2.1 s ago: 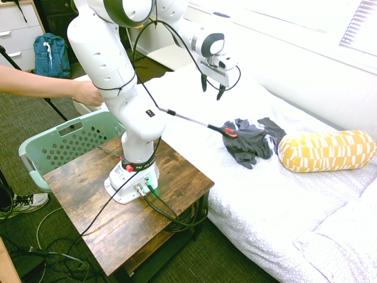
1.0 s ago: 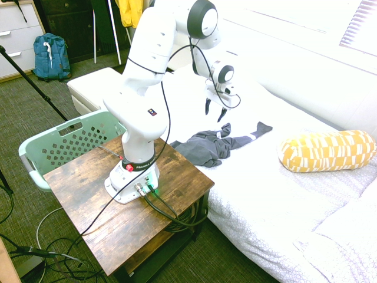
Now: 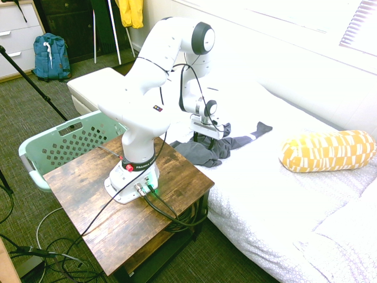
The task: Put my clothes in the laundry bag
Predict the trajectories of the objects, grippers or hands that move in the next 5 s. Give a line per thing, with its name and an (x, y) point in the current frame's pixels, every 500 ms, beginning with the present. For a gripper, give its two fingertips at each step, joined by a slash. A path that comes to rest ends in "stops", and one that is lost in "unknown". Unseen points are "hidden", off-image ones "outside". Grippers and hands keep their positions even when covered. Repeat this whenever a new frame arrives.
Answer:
dark gray long-sleeved shirt: (212, 146) (212, 147) (212, 147) (212, 146) (212, 145) (190, 136) (144, 119) (112, 109) (106, 118) (100, 125) (100, 129)
robot gripper: (195, 143)/(209, 150) (194, 147)/(208, 153) (198, 150)/(205, 153) (202, 146)/(206, 148) (206, 137)/(209, 139) (184, 118)/(187, 119) (132, 85)/(136, 85) (97, 68)/(100, 67) (90, 86)/(94, 84) (82, 98)/(86, 96) (81, 105)/(85, 103)

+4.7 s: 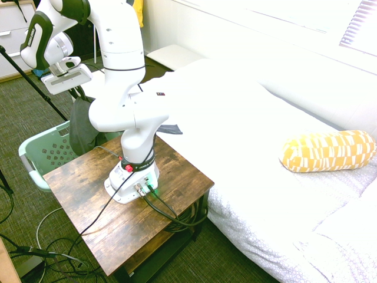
dark gray long-sleeved shirt: (99, 127) (102, 132) (123, 149) (123, 149) (123, 149) (123, 149) (123, 149) (123, 149) (122, 148) (121, 146) (111, 149)
robot gripper: (81, 101)/(85, 100) (82, 108)/(86, 106) (82, 113)/(90, 110) (100, 116)/(111, 113) (118, 119)/(131, 117) (134, 122)/(151, 120) (137, 123)/(149, 122) (139, 125)/(147, 124) (141, 125)/(145, 125) (138, 120)/(142, 120) (102, 107)/(105, 106)

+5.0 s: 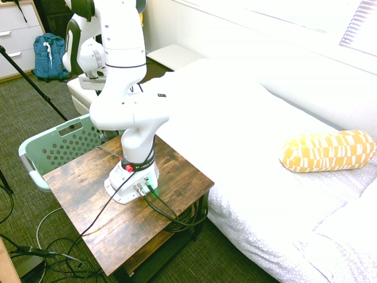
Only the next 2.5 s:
dark gray long-sleeved shirt: (111, 149) (109, 152) (107, 158) (107, 163) hidden hidden
robot gripper: (102, 107)/(105, 106) (100, 112)/(104, 111) (101, 124)/(105, 123) (97, 127)/(110, 121) (97, 114)/(113, 108) (157, 91)/(170, 92)

